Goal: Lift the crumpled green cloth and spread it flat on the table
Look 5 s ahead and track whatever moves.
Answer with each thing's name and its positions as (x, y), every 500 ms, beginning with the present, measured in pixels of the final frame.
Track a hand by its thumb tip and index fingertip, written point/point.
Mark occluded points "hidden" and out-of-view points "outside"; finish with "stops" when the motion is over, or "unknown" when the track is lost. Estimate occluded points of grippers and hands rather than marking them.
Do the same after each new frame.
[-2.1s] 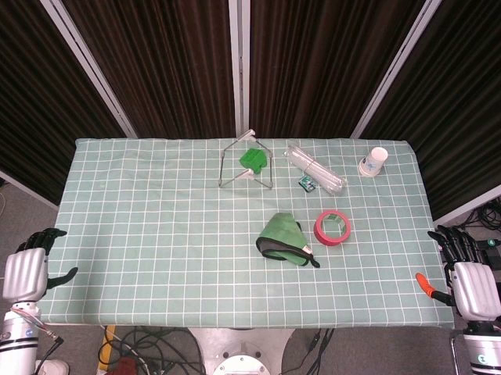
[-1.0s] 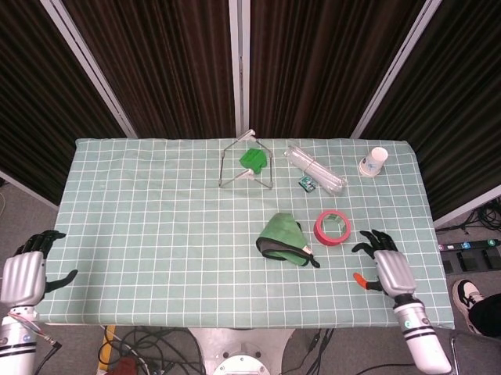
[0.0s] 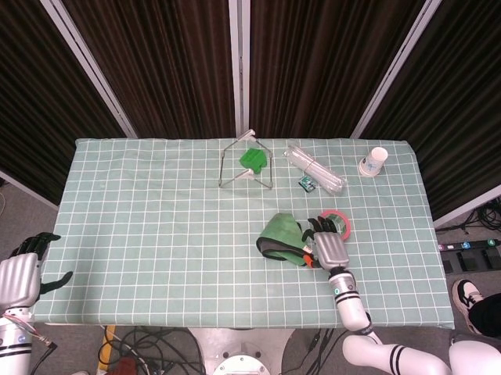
green cloth with black trim: (284, 241) (284, 241) (282, 239) (282, 238) (275, 232) (257, 218) (238, 218) (225, 220) (225, 218) (232, 217) (239, 217)
left robot hand: (72, 273)/(60, 237) (72, 273)/(60, 237) (72, 272)/(60, 237) (81, 268)/(72, 233) (114, 254)/(108, 220) (161, 233)/(156, 203) (190, 225)/(183, 202) (205, 226)/(196, 205) (211, 226)/(203, 205) (210, 228)/(203, 208) (208, 230)/(203, 215)
right robot hand: (305, 255)/(303, 240) (304, 253)/(303, 241) (302, 248)/(301, 242) (297, 240)/(296, 234) (281, 222)/(278, 215) (251, 202)/(246, 194) (223, 196)/(218, 188) (209, 196)/(203, 188) (211, 192)/(205, 184) (220, 191)/(215, 184) (229, 192)/(225, 185)

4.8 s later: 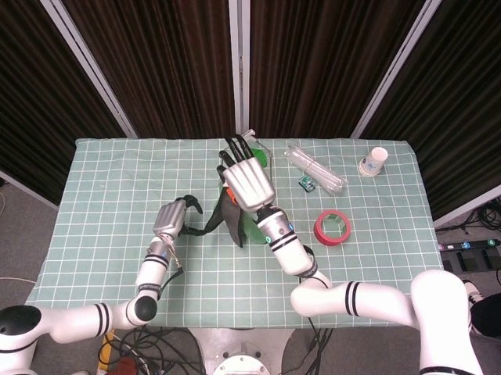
green cloth with black trim: (239, 216) (239, 218) (239, 218) (236, 208) (222, 179) (213, 187) (211, 216) (214, 229) (221, 240) (224, 247) (228, 252)
left robot hand: (207, 230)/(202, 213) (209, 230)/(204, 217) (205, 226)/(203, 221) (194, 211)/(189, 210) (164, 169)/(159, 168) (153, 180)/(147, 179) (160, 223)/(155, 222) (170, 249)/(165, 248) (176, 271)/(177, 259) (183, 282)/(191, 251) (181, 282)/(191, 250)
right robot hand: (228, 190)/(224, 183) (230, 195)/(226, 188) (232, 197)/(228, 189) (243, 188)/(239, 180) (243, 170)/(240, 159) (240, 188)/(236, 179) (249, 227)/(242, 217) (255, 250)/(247, 241) (258, 275)/(248, 267) (262, 283)/(251, 275) (266, 288)/(253, 273)

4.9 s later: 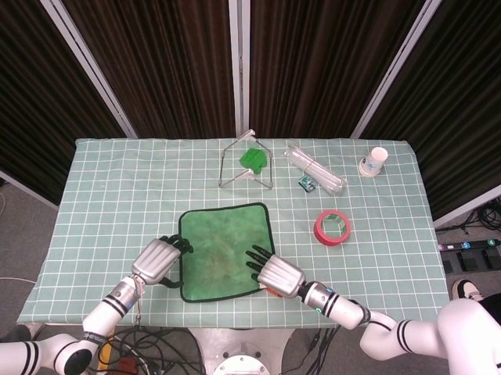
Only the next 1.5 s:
left robot hand: (182, 284)/(192, 252) (177, 274)/(186, 242) (139, 250)/(140, 217) (102, 259)/(94, 226)
right robot hand: (265, 288)/(255, 279) (268, 285)/(246, 249) (325, 251)/(309, 210) (398, 264)/(405, 218)

